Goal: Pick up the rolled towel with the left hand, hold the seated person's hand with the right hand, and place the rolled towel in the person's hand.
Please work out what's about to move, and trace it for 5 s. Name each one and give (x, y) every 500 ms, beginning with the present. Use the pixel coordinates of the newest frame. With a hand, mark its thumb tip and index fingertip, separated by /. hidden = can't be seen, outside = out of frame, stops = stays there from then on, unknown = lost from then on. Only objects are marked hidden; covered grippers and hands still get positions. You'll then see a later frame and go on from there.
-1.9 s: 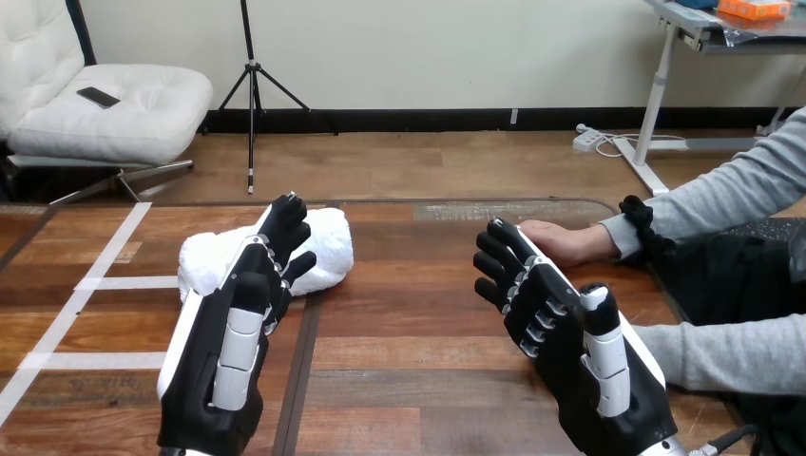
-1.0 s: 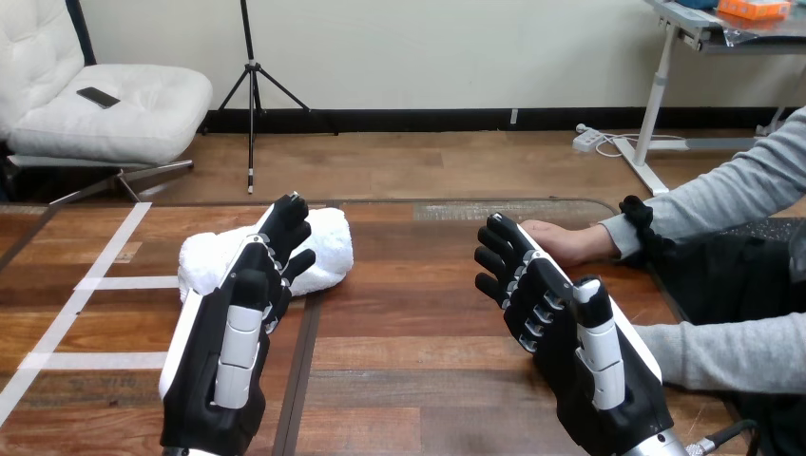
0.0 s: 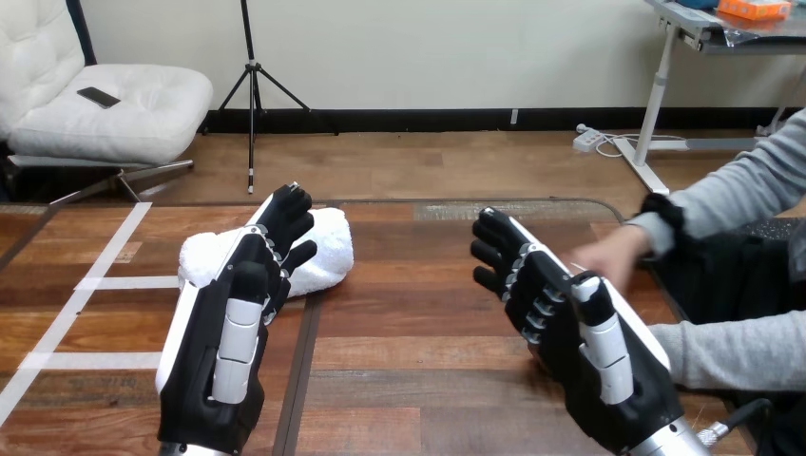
left robot hand: (252, 266)/(295, 186) (262, 259)/(297, 181) (271, 238)/(299, 165) (288, 229)/(300, 152) (303, 218)/(289, 127) (316, 206)/(275, 98) (329, 194)/(261, 69) (329, 180)/(260, 66) (334, 182)/(269, 78) (341, 202)/(285, 107) (339, 214)/(290, 127)
right robot hand: (586, 281)/(486, 212) (608, 260)/(511, 193) (610, 246)/(515, 179) (591, 248)/(497, 178) (587, 251)/(490, 182) (588, 253)/(488, 186) (588, 256)/(485, 190) (585, 256)/(481, 192) (584, 261)/(479, 195) (585, 269)/(480, 202) (587, 275)/(481, 209)
human hand on the left: (552, 268)/(549, 282) (578, 282)/(574, 297) (578, 279)/(575, 294) (574, 275)/(573, 292) (568, 275)/(569, 292) (561, 276)/(564, 292) (554, 277)/(559, 292) (544, 268)/(548, 284) (526, 253)/(531, 267) (508, 238)/(515, 252) (508, 241)/(515, 254)

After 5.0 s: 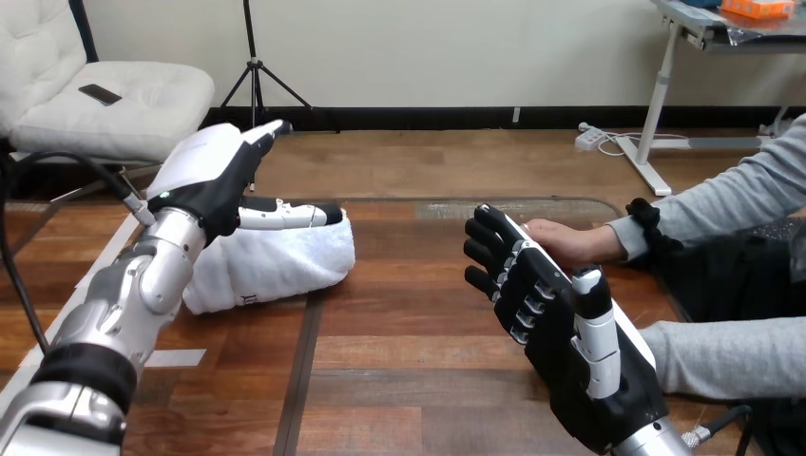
left robot hand: (339, 214)/(290, 127) (330, 215)/(275, 134) (321, 215)/(261, 140) (328, 215)/(269, 139) (334, 219)/(276, 142) (334, 232)/(275, 160) (341, 241)/(280, 171) (340, 248)/(278, 179) (334, 259)/(272, 189) (327, 268)/(265, 196) (318, 274)/(254, 202)
right robot hand: (587, 275)/(481, 209) (588, 275)/(481, 209) (589, 276)/(481, 209) (596, 274)/(479, 201) (601, 272)/(477, 195) (600, 283)/(477, 203) (604, 285)/(477, 203) (614, 289)/(481, 210) (626, 289)/(486, 207) (634, 289)/(487, 202) (638, 290)/(487, 200)

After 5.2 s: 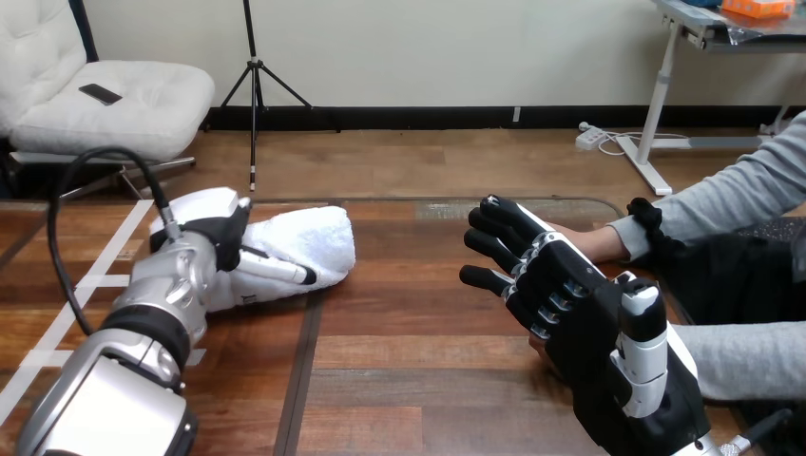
left robot hand: (314, 277)/(249, 204) (310, 285)/(245, 215) (308, 292)/(249, 222) (303, 300)/(250, 225) (301, 302)/(250, 227) (299, 305)/(250, 230) (289, 309)/(250, 233) (273, 314)/(249, 238) (266, 320)/(252, 240) (263, 322)/(249, 242) (261, 324)/(243, 244)
right robot hand: (640, 290)/(487, 200) (643, 289)/(485, 198) (646, 290)/(482, 195) (647, 290)/(482, 194) (647, 290)/(482, 194) (647, 290)/(481, 194) (647, 290)/(481, 193) (647, 290)/(481, 191) (652, 288)/(484, 191) (657, 287)/(487, 187) (664, 286)/(491, 183)

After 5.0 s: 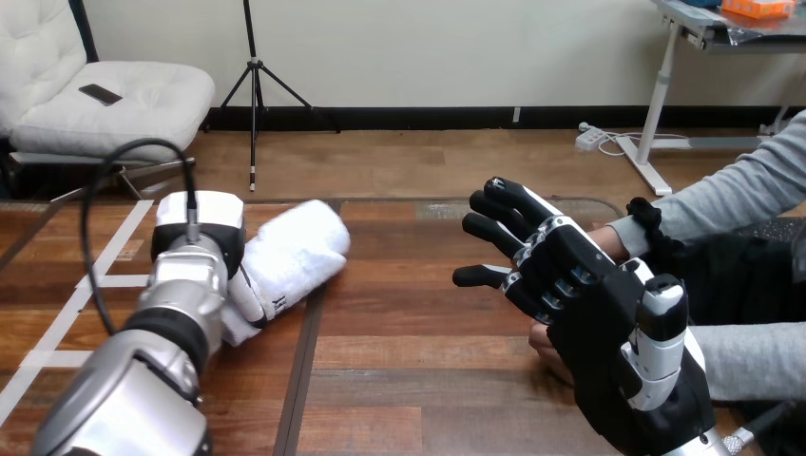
left robot hand: (261, 324)/(243, 244) (270, 319)/(243, 242) (287, 310)/(249, 239) (294, 307)/(247, 239) (301, 304)/(246, 239) (303, 301)/(243, 242) (304, 299)/(241, 244) (302, 302)/(245, 245) (298, 305)/(249, 246) (287, 313)/(253, 246) (278, 320)/(258, 247)
right robot hand: (664, 286)/(491, 183) (669, 285)/(496, 180) (667, 282)/(495, 181) (667, 281)/(496, 181) (667, 280)/(497, 180) (670, 279)/(498, 176) (672, 278)/(499, 172) (674, 278)/(500, 170) stops

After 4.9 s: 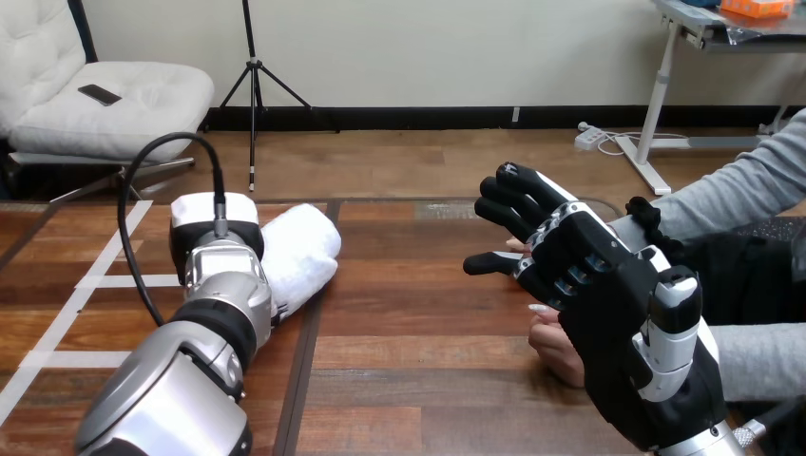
white rolled towel: (277, 273) (280, 272) (286, 270) (297, 268) (316, 264) (331, 253) (336, 251) (330, 264) (318, 278) (311, 296) (317, 308)
left robot hand: (278, 320)/(257, 247) (275, 319)/(263, 246) (278, 317)/(269, 243) (291, 316)/(278, 239) (313, 310)/(289, 235) (335, 297)/(298, 231) (346, 299)/(299, 235) (346, 313)/(292, 253) (339, 329)/(275, 272) (335, 351)/(266, 291) (343, 367)/(272, 302)
right robot hand: (678, 276)/(504, 168) (680, 275)/(505, 166) (681, 272)/(506, 163) (682, 270)/(506, 161) (680, 269)/(507, 161) (677, 269)/(509, 161) (668, 271)/(508, 165) (649, 279)/(504, 182) (612, 293)/(494, 215) (590, 309)/(500, 250) (584, 297)/(513, 252)

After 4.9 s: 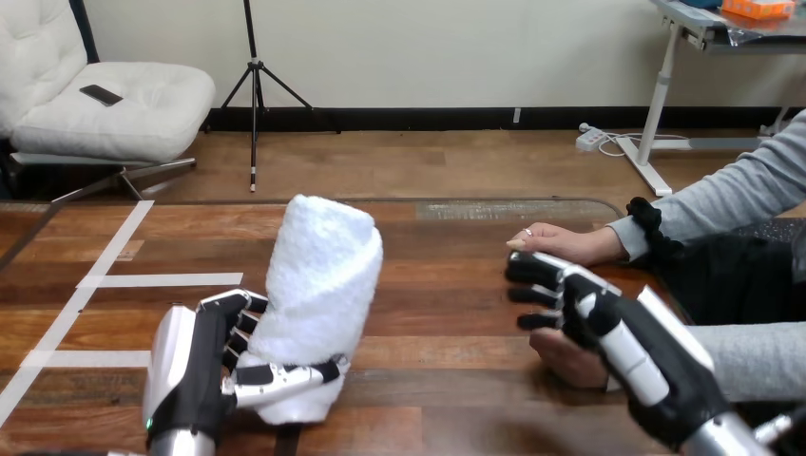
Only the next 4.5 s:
white rolled towel: (314, 309) (331, 299) (350, 265) (359, 249) (357, 238) (351, 233) (349, 233) (349, 235) (345, 239) (340, 241)
left robot hand: (339, 368)/(270, 304) (359, 361)/(283, 292) (376, 335)/(295, 258) (385, 324)/(300, 243) (384, 316)/(294, 233) (379, 312)/(286, 228) (378, 313)/(285, 228) (379, 316)/(285, 230) (376, 318)/(281, 234) (371, 320)/(275, 236)
right robot hand: (586, 302)/(510, 258) (579, 275)/(523, 227) (586, 241)/(538, 193) (583, 228)/(543, 179) (578, 233)/(546, 184) (579, 239)/(557, 191) (577, 256)/(563, 203) (576, 275)/(567, 218) (586, 291)/(580, 231) (594, 315)/(590, 250)

